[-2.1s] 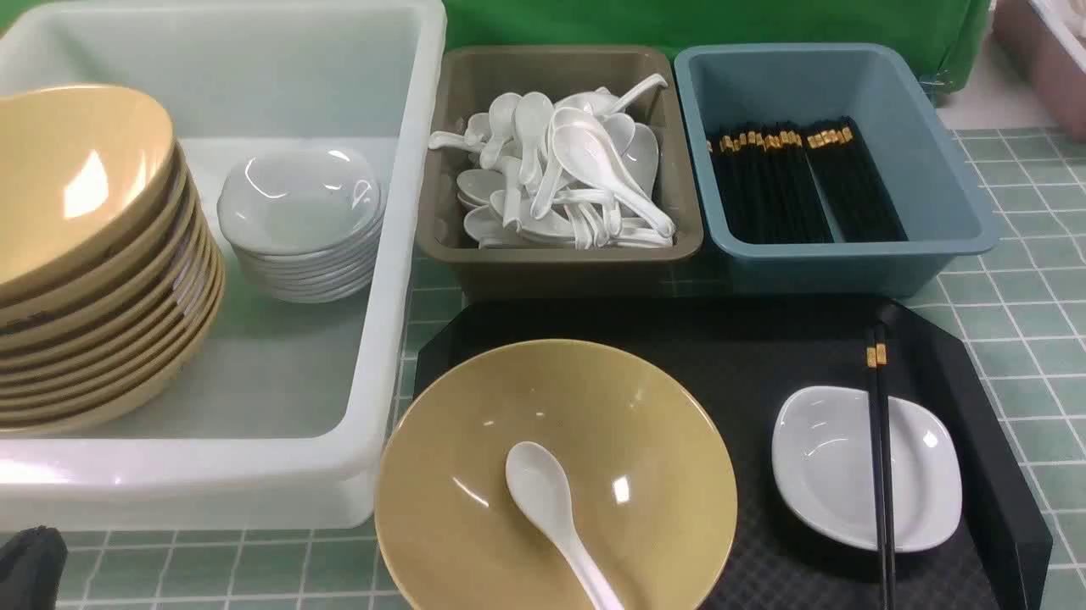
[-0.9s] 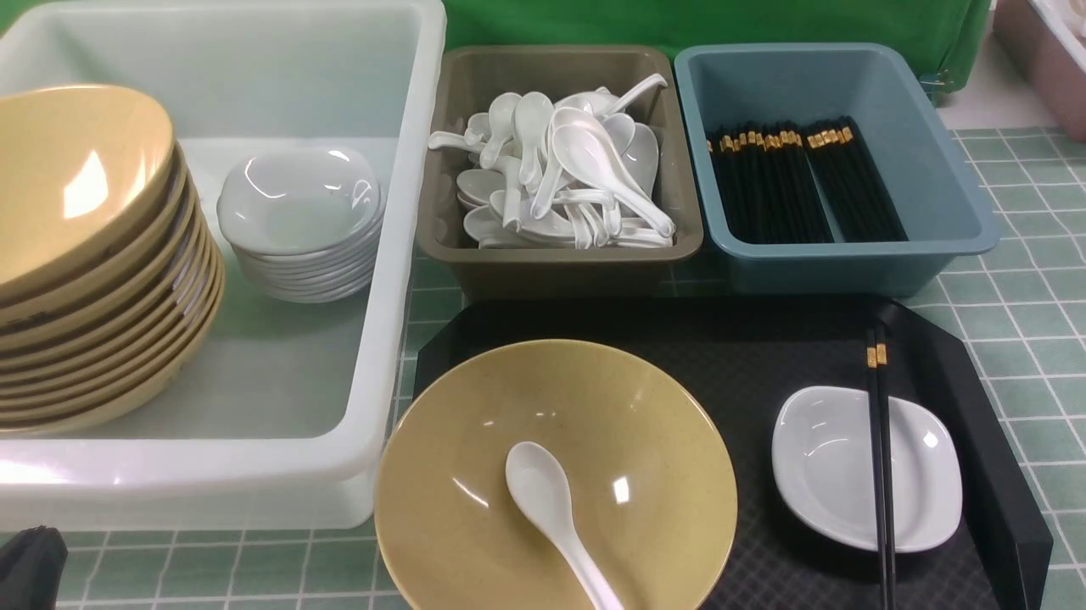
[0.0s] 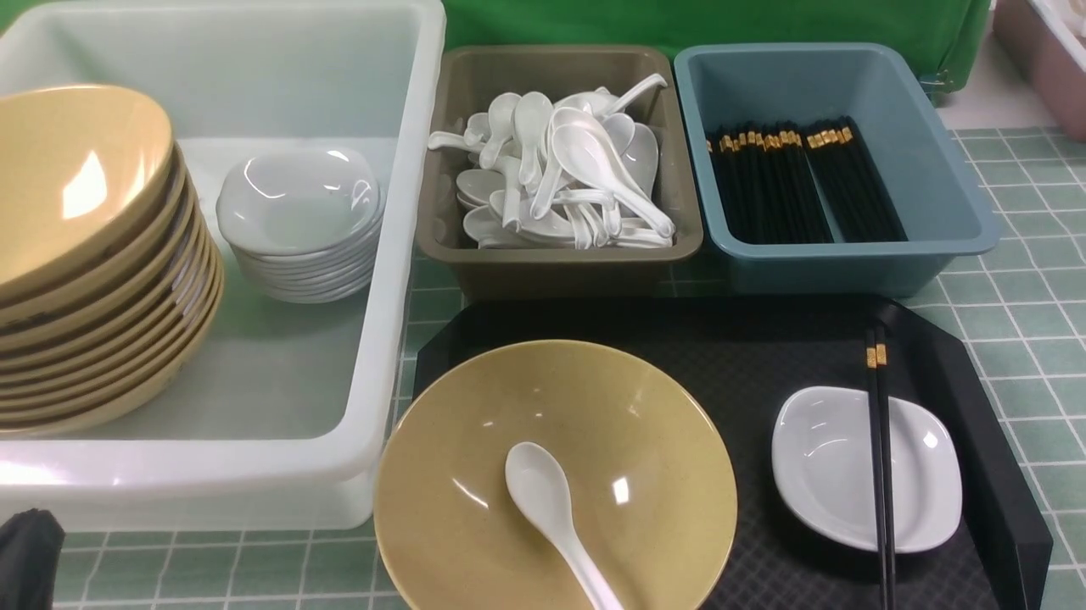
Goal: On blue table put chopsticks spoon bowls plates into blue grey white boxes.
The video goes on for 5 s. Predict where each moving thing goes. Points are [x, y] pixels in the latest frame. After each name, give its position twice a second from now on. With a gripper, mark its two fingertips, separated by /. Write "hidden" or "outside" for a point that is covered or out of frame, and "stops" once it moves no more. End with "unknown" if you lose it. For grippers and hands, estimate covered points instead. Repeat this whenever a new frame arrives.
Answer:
black chopsticks with gold bands: [882, 473] [882, 473] [882, 473] [882, 473] [882, 473] [882, 473] [897, 469] [922, 439] [881, 131] [854, 123] [842, 180]
robot's left gripper: [40, 528]/[41, 528] [81, 491]/[80, 490] outside [60, 358]/[60, 358] [482, 355]/[482, 355] [520, 419]/[521, 420] [521, 419]/[521, 420] [517, 400]/[517, 400] [565, 117]/[565, 117] [488, 145]/[488, 145] [352, 284]/[353, 284]
robot's right gripper: outside outside outside outside [1010, 445]/[1017, 442] [873, 454]/[936, 440] [847, 477]/[908, 470] [891, 429]/[910, 425] [854, 83]/[875, 79] [846, 68]/[884, 71] [762, 171]/[823, 141]

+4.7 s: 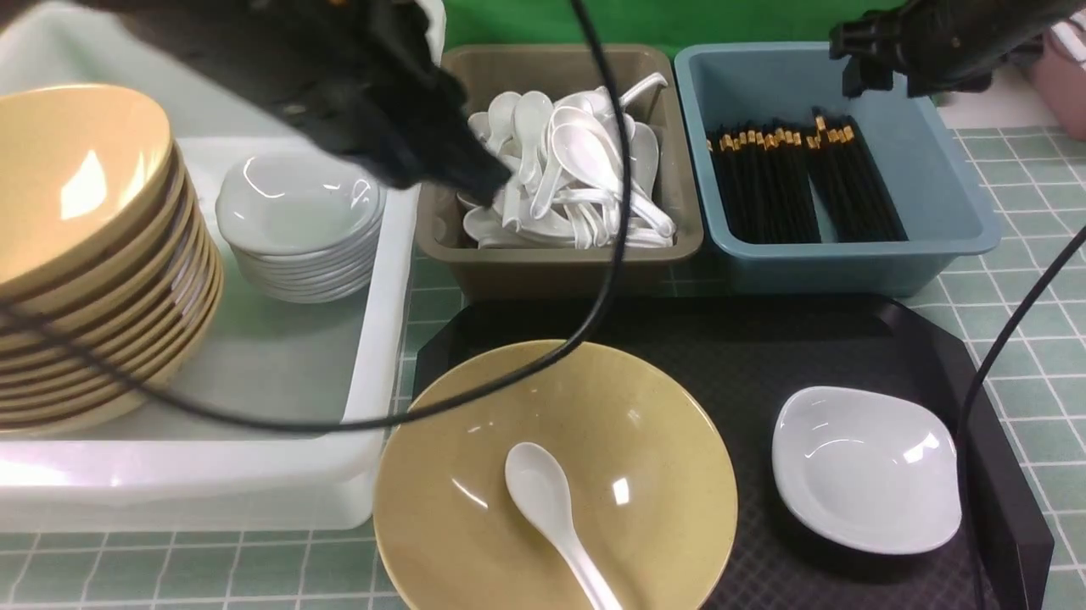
white soup spoon: [558, 520] [558, 520] [558, 520] [583, 448] [595, 368] [559, 261] [523, 153] [509, 110] stops
large tan bowl: [557, 483] [557, 483] [557, 483] [557, 483] [557, 483] [557, 483] [557, 483] [557, 483] [574, 492] [565, 366] [308, 225]
robot's left gripper: [455, 156]/[455, 156] [308, 371]/[309, 371] [298, 397]/[298, 397] [306, 381]/[306, 382] [329, 334]/[329, 334] [401, 311]/[401, 312] [429, 286]/[429, 287] [500, 315]/[534, 347] [523, 377]/[547, 401] [490, 274]/[491, 275] outside
robot's right gripper: [846, 83]/[905, 86] [635, 306]/[685, 259] [569, 528]/[618, 468] [553, 600]/[591, 548] [627, 359]/[636, 350] outside [644, 133]/[710, 85] [789, 299]/[800, 288] [864, 354]/[873, 344] [792, 257]/[800, 245] [472, 225]/[479, 207]

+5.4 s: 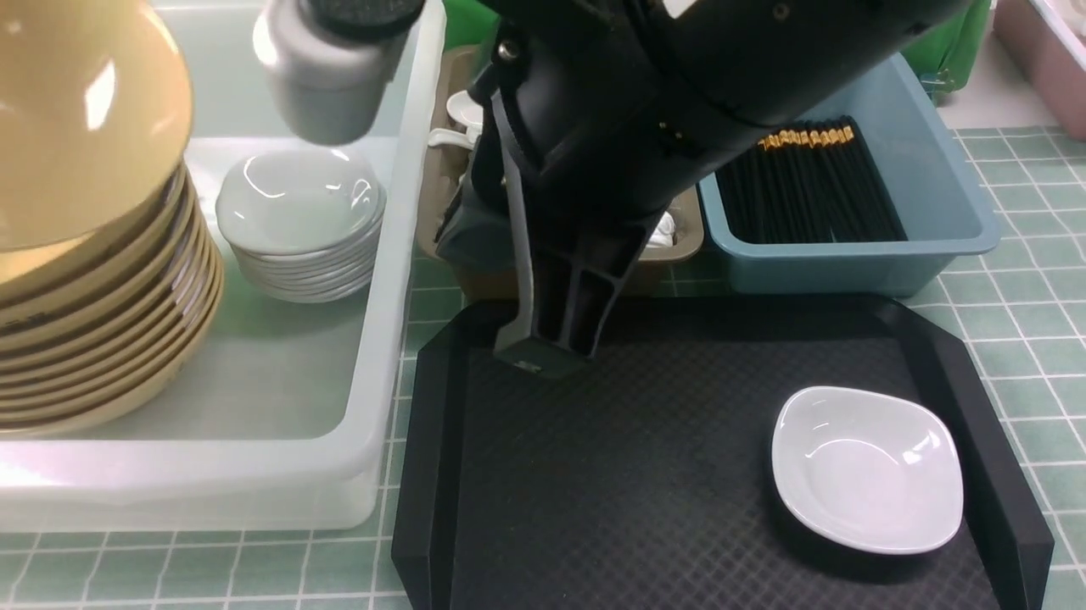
large tan bowl: [54, 115] [44, 175] stops
small white dish: [867, 469] [867, 469] [867, 469] [867, 469] [867, 469] [789, 333] [581, 123] [353, 110] [305, 143] [297, 186] [295, 197]
robot's left gripper: outside outside outside [646, 299]/[711, 330] [778, 385]/[835, 422] [800, 361]/[801, 362] outside [242, 52]/[243, 52] [250, 104]/[252, 104] [168, 42]/[233, 52] [14, 9]/[45, 16]
robot's right gripper: [462, 252]/[468, 232] [470, 258]/[475, 237] [592, 187]/[599, 167] [1040, 296]/[1056, 280] outside outside [751, 296]/[761, 280] [590, 365]/[599, 347] [589, 364]/[598, 345] [601, 352]/[610, 331] [674, 257]/[686, 230]

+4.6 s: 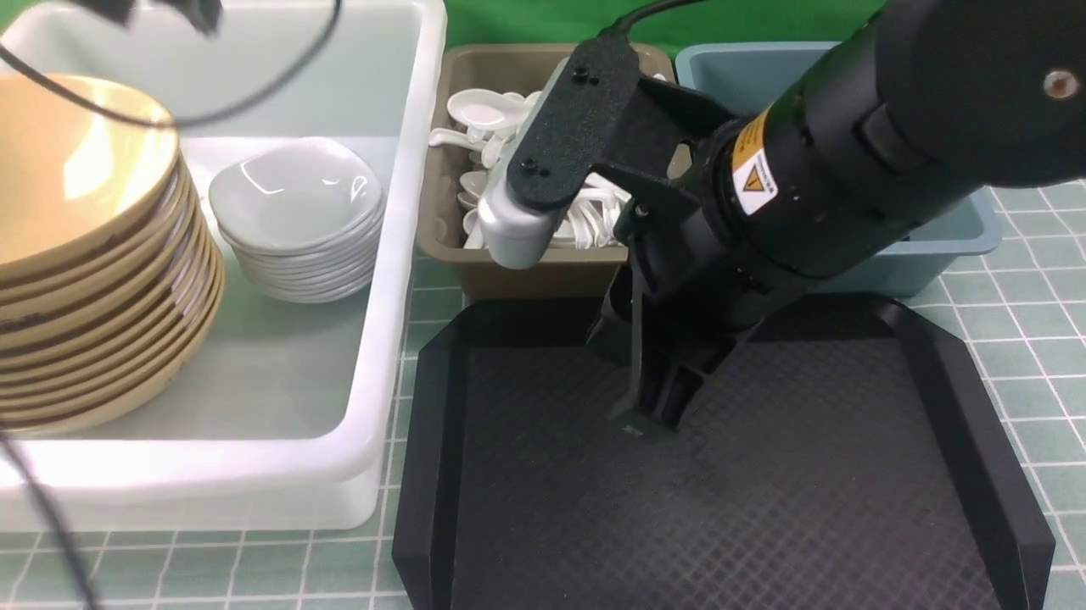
robot's left gripper: outside outside outside outside outside outside outside outside outside outside [41, 507]/[41, 507]
robot's right gripper: [607, 345]/[616, 323] [709, 228]/[723, 200] [992, 280]/[1010, 239] [1038, 316]/[1058, 271] [1030, 331]/[1051, 282] outside outside outside stops

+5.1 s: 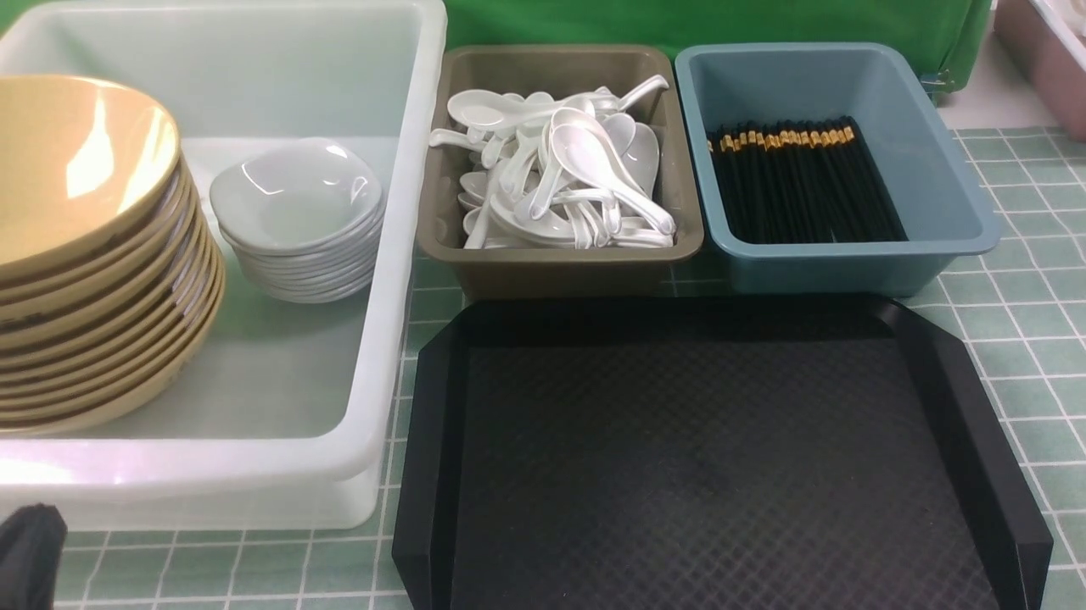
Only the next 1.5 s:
robot's left gripper: [46, 518]/[46, 518] [62, 541]/[62, 541] stops

